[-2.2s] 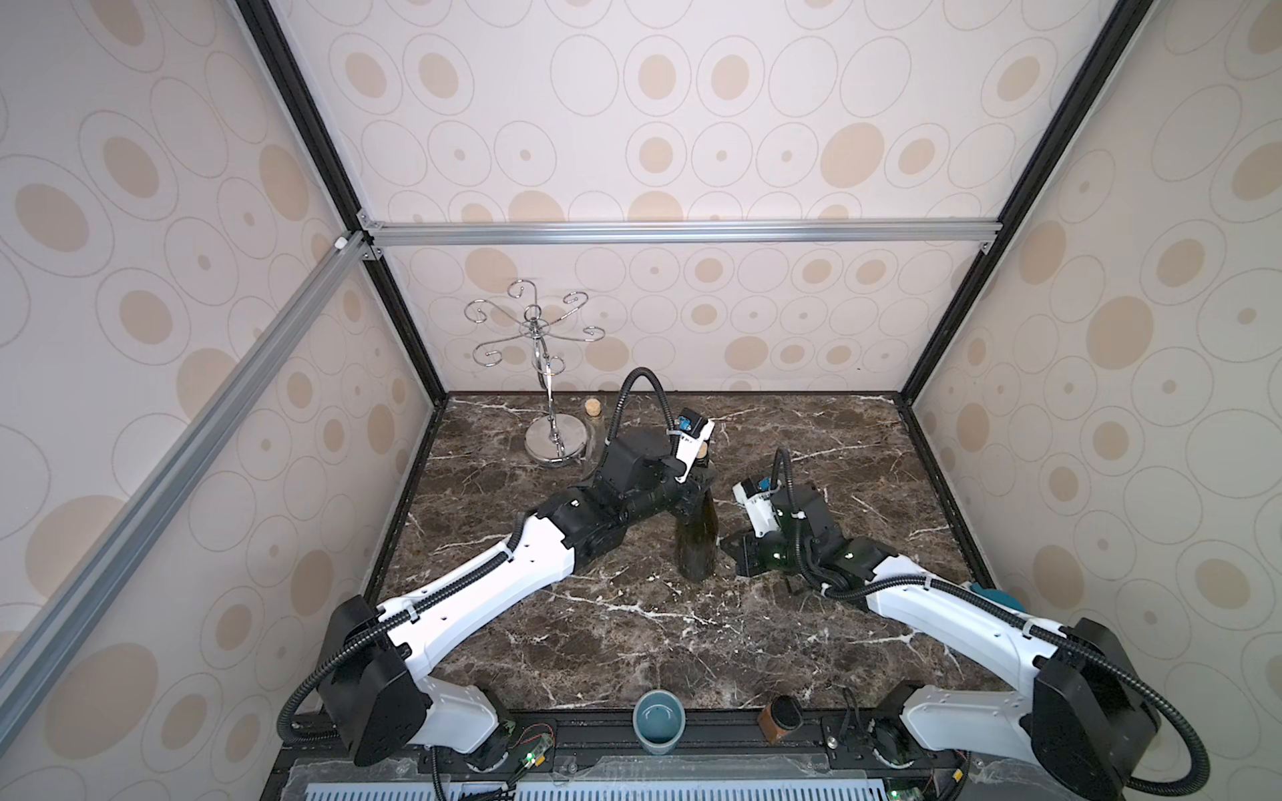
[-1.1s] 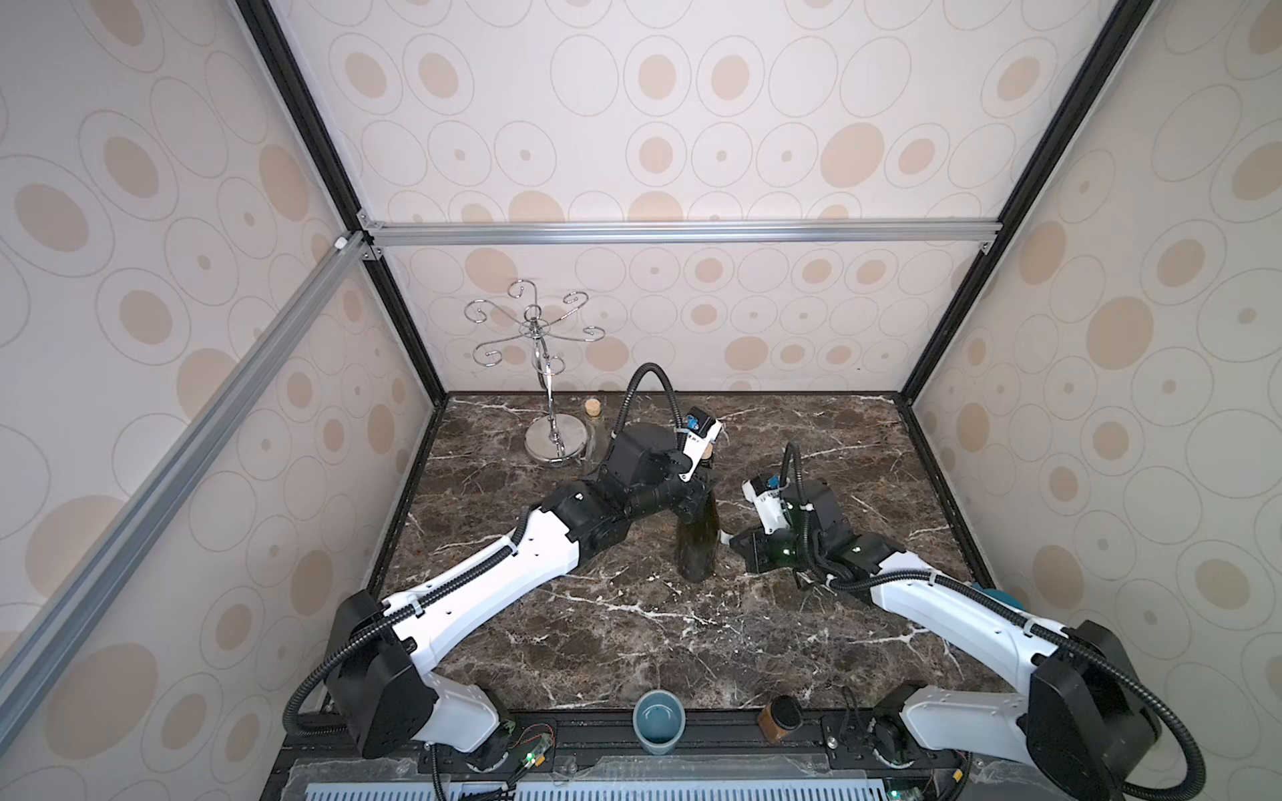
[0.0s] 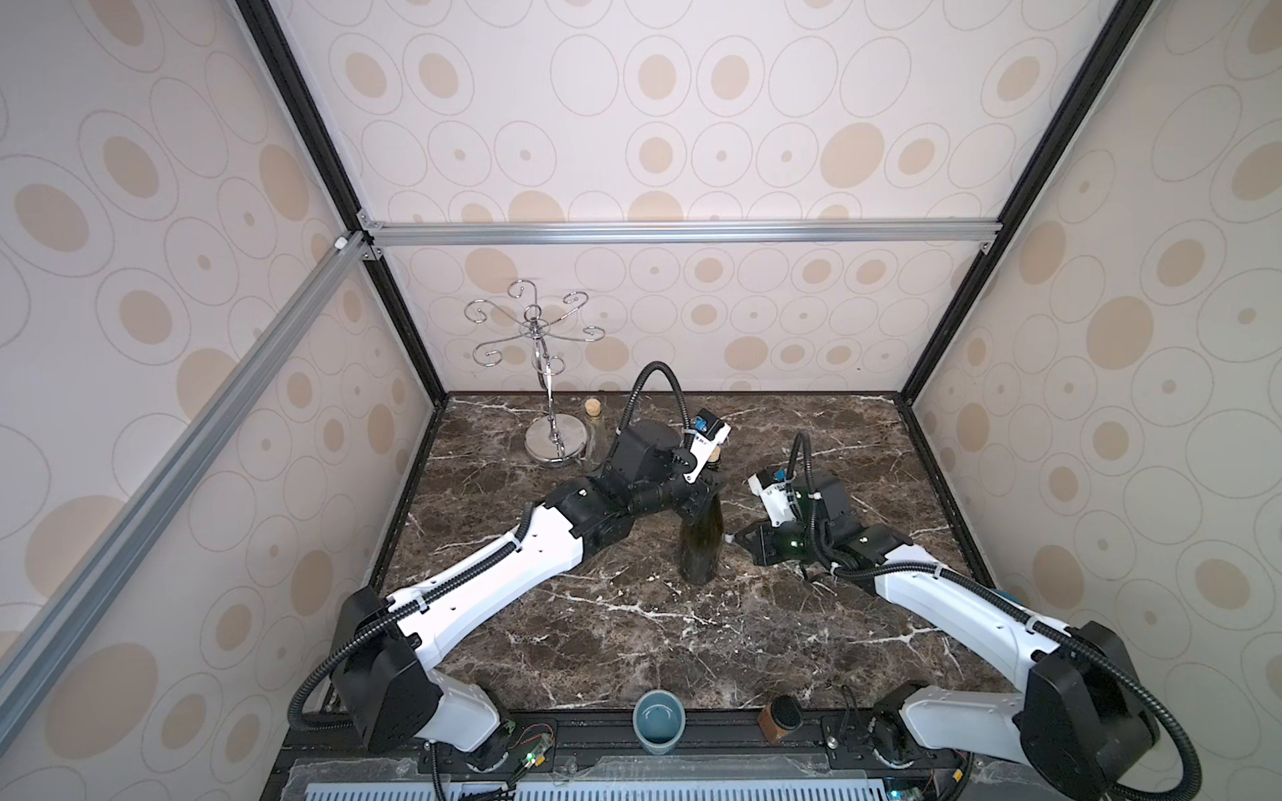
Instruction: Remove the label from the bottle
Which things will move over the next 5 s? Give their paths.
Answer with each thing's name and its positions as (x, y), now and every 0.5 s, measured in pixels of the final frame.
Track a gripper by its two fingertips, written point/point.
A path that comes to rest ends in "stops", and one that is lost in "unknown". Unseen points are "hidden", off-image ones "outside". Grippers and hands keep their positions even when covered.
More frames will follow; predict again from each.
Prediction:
dark green wine bottle: (701, 531) (705, 533) (709, 536) (713, 539) (714, 539) (716, 541) (718, 541) (721, 544) stops
small blue label: (729, 537) (732, 539) (736, 541) (739, 543) (740, 543) (743, 543) (744, 543) (747, 544) (749, 539) (752, 531) (755, 524)
robot's left gripper: (714, 470)/(727, 481) (717, 472)/(730, 484) (724, 477)/(736, 488) (729, 480)/(741, 492) (734, 480)/(745, 493) (736, 481)/(747, 494) (737, 482)/(748, 495) (741, 486)/(752, 500) (746, 490)/(756, 504) stops
robot's right gripper: (737, 534)/(737, 534) (735, 531)/(735, 531) (739, 533)/(739, 533) (744, 531)/(744, 531) (748, 534)/(748, 534) (753, 535)/(753, 535) (756, 535)/(756, 535) (757, 537)/(757, 537) (759, 535)/(759, 535) stops

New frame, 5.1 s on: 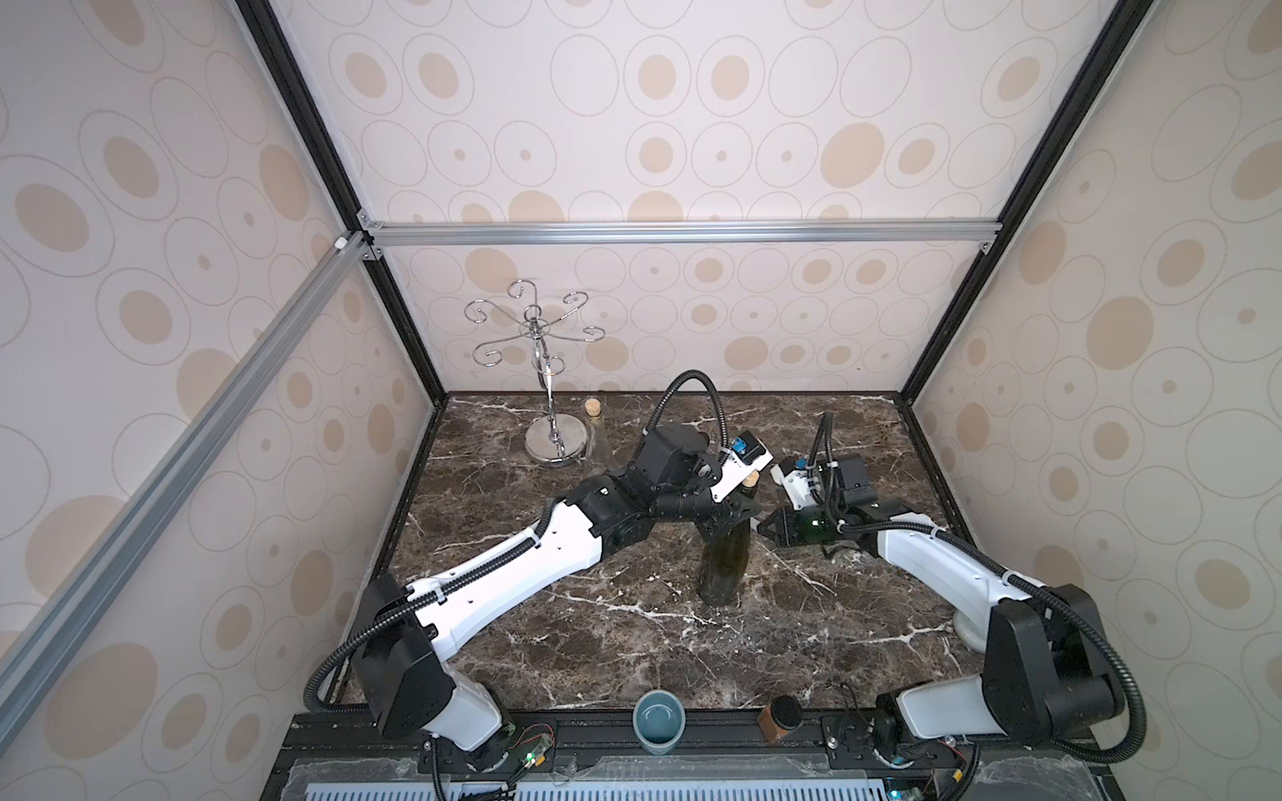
dark green wine bottle: (727, 551) (727, 551) (741, 542) (781, 490) (795, 474) stops
small blue label: (755, 523) (757, 521) (786, 522) (818, 540) (826, 546) (829, 549) (832, 552) (838, 563) (841, 586) (837, 609) (832, 616)
robot's left gripper: (751, 496)/(761, 510) (751, 495)/(761, 509) (760, 482)/(771, 496) (805, 426)/(818, 439) (825, 419)/(836, 432) (825, 418)/(837, 430) (821, 389)/(849, 419) (808, 346)/(854, 389) (739, 369)/(792, 412) (655, 420)/(711, 452) (649, 426)/(704, 456)
robot's right gripper: (761, 525)/(761, 525) (766, 524)/(766, 524) (793, 529)/(793, 529) (826, 551)/(826, 551) (836, 557)/(836, 557) (837, 558)/(837, 558) (838, 562)/(838, 562) (844, 570)/(844, 570) (843, 595)/(843, 595) (837, 619)/(837, 619) (831, 620)/(831, 620)

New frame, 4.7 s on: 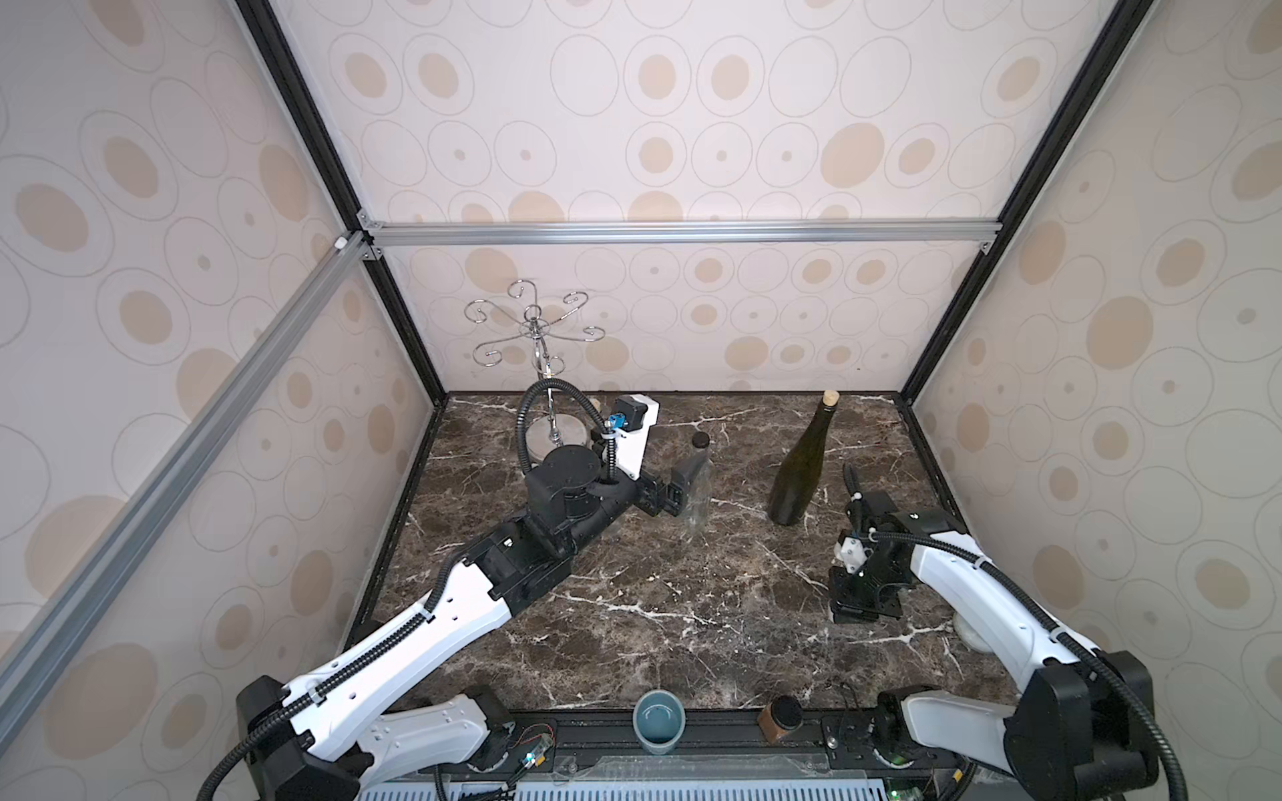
robot's right gripper: (835, 620)/(835, 620) (828, 620)/(828, 620) (822, 617)/(822, 617) (818, 618)/(818, 618) (814, 618)/(814, 618) (811, 616)/(811, 616) (806, 612)/(812, 613) (803, 607)/(812, 610) (801, 607)/(810, 610) (798, 604)/(812, 609) (810, 595)/(828, 601)

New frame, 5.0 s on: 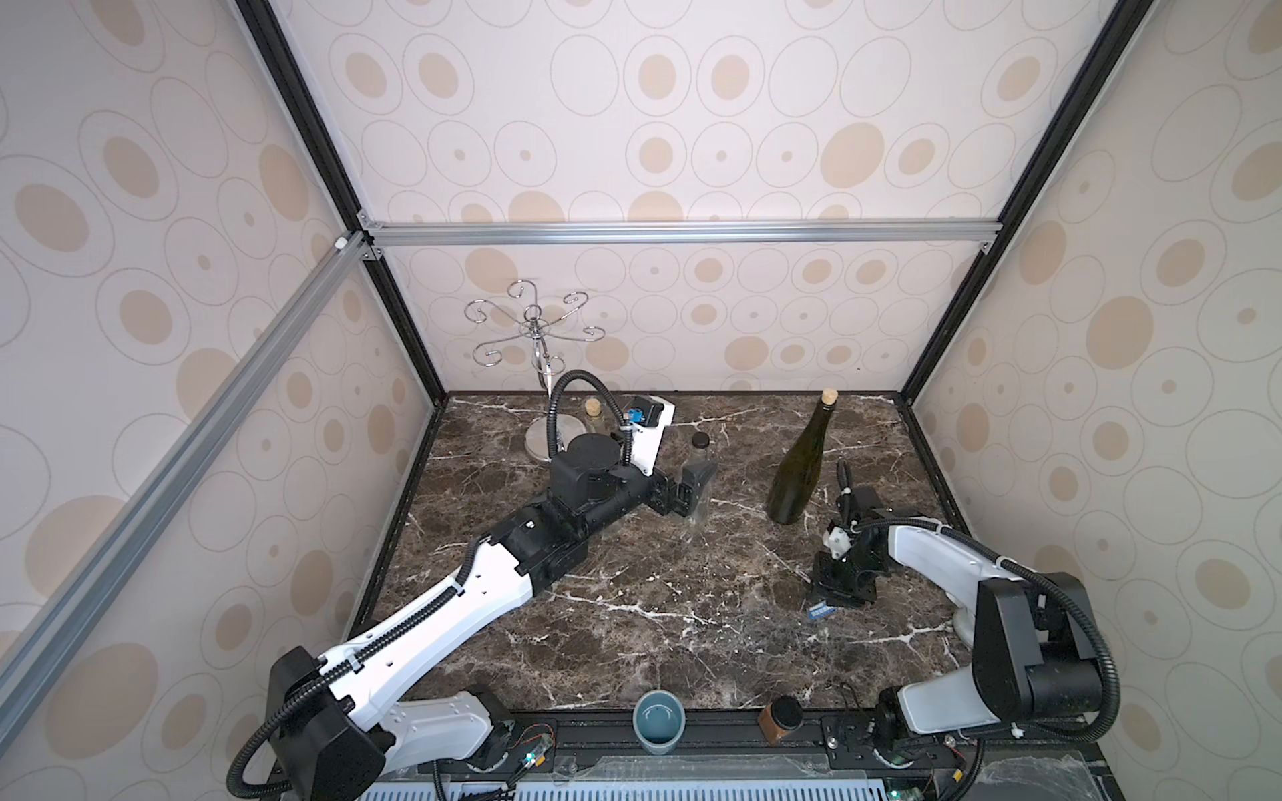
clear glass bottle: (693, 491) (693, 491) (693, 491) (693, 491) (693, 491) (692, 491) (682, 482) (674, 477) (683, 510) (689, 523) (694, 524)
robot's left gripper: (663, 434)/(714, 462) (666, 428)/(717, 456) (661, 425)/(712, 450) (666, 435)/(715, 459) (681, 439)/(712, 456) (696, 440)/(710, 448) (687, 438)/(702, 446) (667, 428)/(685, 433) (680, 463)/(698, 466) (681, 479)/(699, 482) (677, 475)/(715, 481)
robot's right gripper: (810, 595)/(828, 601) (810, 593)/(833, 600) (802, 552)/(848, 558) (796, 526)/(841, 525) (797, 521)/(842, 519) (795, 519)/(839, 518) stops

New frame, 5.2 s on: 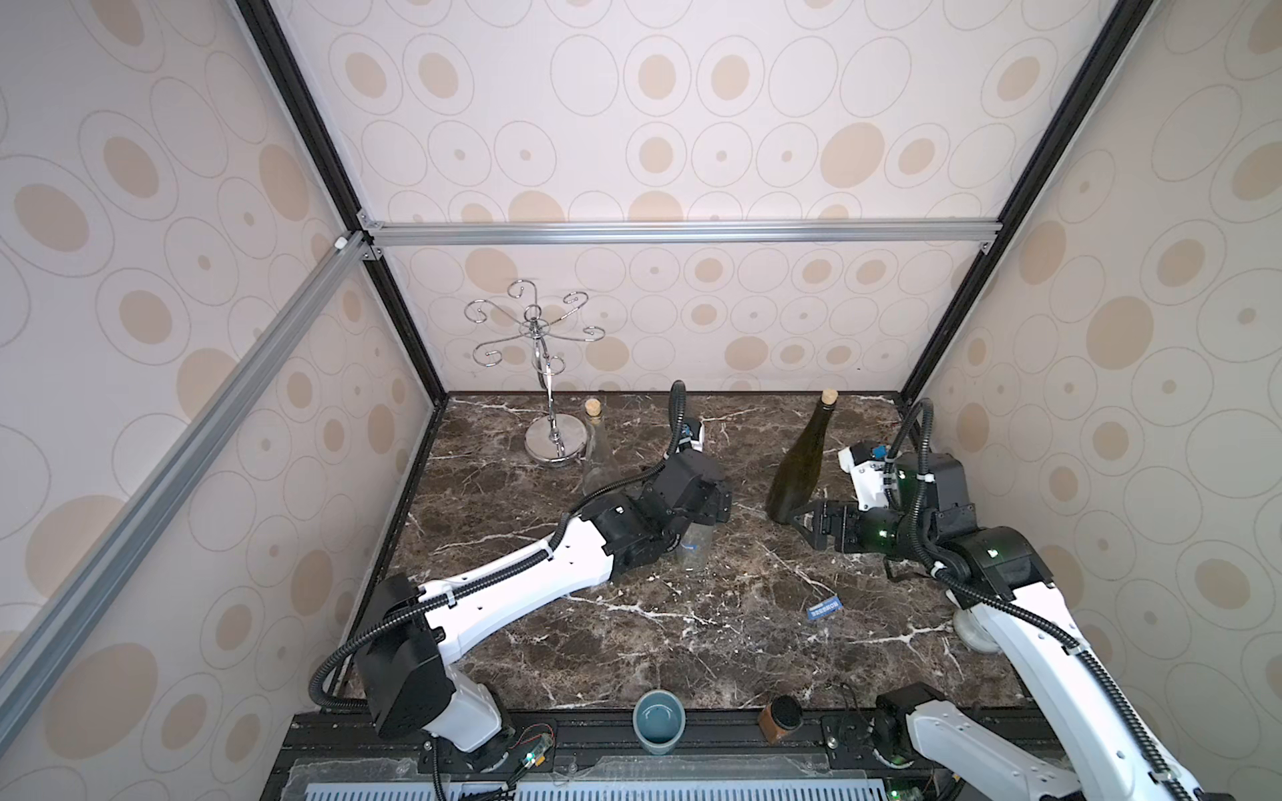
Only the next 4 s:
robot's left gripper: (673, 471)/(726, 480) (692, 463)/(745, 493) (687, 461)/(727, 503) (689, 468)/(722, 508) (694, 463)/(716, 492) (704, 472)/(713, 485) (691, 460)/(702, 471) (677, 438)/(692, 446) (686, 457)/(703, 462)
robot's right gripper: (788, 515)/(830, 514) (779, 522)/(823, 519) (753, 529)/(797, 521) (756, 531)/(802, 523) (758, 530)/(803, 523) (758, 530)/(803, 523) (758, 529)/(803, 522) (750, 527)/(792, 521) (745, 522)/(787, 516)

